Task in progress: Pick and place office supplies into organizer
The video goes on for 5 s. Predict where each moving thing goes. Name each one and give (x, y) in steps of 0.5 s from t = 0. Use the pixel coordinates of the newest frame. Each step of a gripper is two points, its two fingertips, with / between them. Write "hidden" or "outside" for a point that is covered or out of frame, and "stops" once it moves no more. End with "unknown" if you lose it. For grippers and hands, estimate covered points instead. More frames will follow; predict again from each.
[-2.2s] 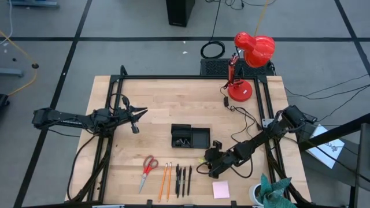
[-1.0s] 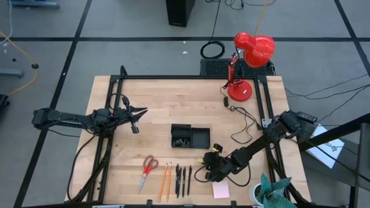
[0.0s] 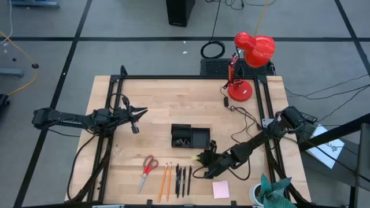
yellow-green eraser: (196, 158) (183, 148) (181, 141) (180, 140) (179, 142) stops
robot's left gripper: (148, 108)/(148, 110) (148, 108)/(148, 110) (148, 108)/(148, 110) (148, 108)/(148, 110) (148, 108)/(148, 110) (148, 108)/(148, 110) (148, 108)/(148, 110) (149, 110)/(149, 112) (150, 133)/(150, 135) (152, 150)/(151, 153) (157, 154)/(154, 163)
robot's right gripper: (196, 159)/(196, 156) (184, 148)/(184, 145) (182, 142)/(182, 139) (182, 142)/(182, 139) (181, 143)/(181, 138) (183, 145)/(183, 140) (200, 144)/(201, 144) (208, 141)/(208, 141) stops

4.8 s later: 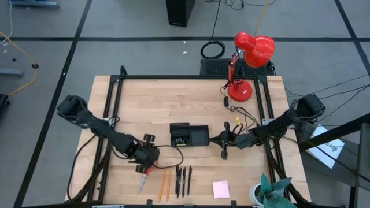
red-handled scissors: (147, 171) (147, 171) (147, 171) (146, 172) (146, 164) (156, 141) (168, 123) (182, 116) (184, 118) (184, 123) (185, 126)
robot's left gripper: (156, 152)/(154, 160) (157, 154)/(155, 164) (158, 156)/(155, 165) (157, 162)/(156, 163) (159, 153)/(159, 154) (167, 133)/(167, 134) (177, 113)/(177, 114) (192, 111)/(192, 112) (198, 114)/(198, 114) (195, 123)/(195, 123) (194, 126)/(194, 126)

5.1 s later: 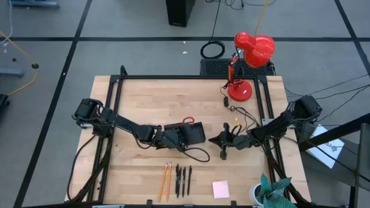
red-handled scissors: (185, 127) (184, 125) (184, 125) (184, 125) (183, 123) (182, 121) (181, 121) (180, 121) (180, 122) stops
robot's left gripper: (195, 125)/(195, 126) (194, 124)/(194, 124) (194, 124)/(193, 124) (193, 125)/(193, 125) (193, 125)/(192, 125) (189, 120)/(188, 121) (186, 120)/(186, 121) (188, 121)/(186, 123) (189, 119)/(186, 122) (188, 119)/(185, 122) (179, 125)/(179, 132)

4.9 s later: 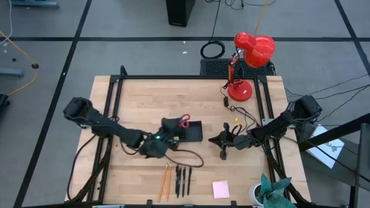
robot's left gripper: (180, 119)/(180, 123) (174, 149)/(173, 150) (169, 147)/(168, 147) (167, 142)/(167, 142) (167, 148)/(167, 148) (160, 154)/(160, 154) (161, 165)/(161, 165) (160, 168)/(160, 168) (162, 181)/(162, 181) (159, 180)/(159, 181) (167, 165)/(168, 167)

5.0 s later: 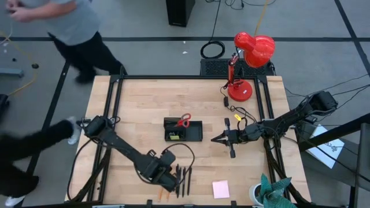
orange pencil: (163, 182) (163, 182) (163, 182) (164, 183) (158, 183) (124, 180) stops
orange pencil: (169, 182) (169, 182) (169, 182) (165, 182) (160, 181) (121, 161) stops
robot's left gripper: (167, 165)/(168, 167) (164, 168)/(169, 173) (166, 169)/(171, 174) (165, 169)/(169, 174) (159, 169)/(161, 175) (151, 163)/(153, 169) (139, 157)/(144, 162) (123, 164)/(129, 167) (119, 163)/(125, 165) (121, 161)/(127, 164) (123, 161)/(128, 165)

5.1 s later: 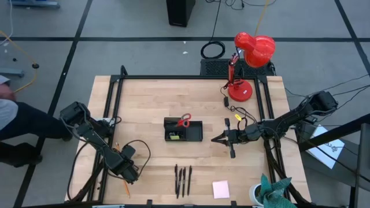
orange pencil: (123, 160) (140, 165) (143, 165) (145, 165) hidden hidden hidden hidden (149, 164) hidden (165, 143)
robot's left gripper: (123, 160)/(128, 164) (135, 166)/(140, 170) (137, 165)/(140, 170) (148, 161)/(151, 167) (155, 156)/(157, 163) (155, 158)/(156, 165) (156, 158)/(158, 164) (157, 158)/(158, 163) (160, 161)/(160, 162) (167, 155)/(167, 156) (179, 145)/(179, 145)

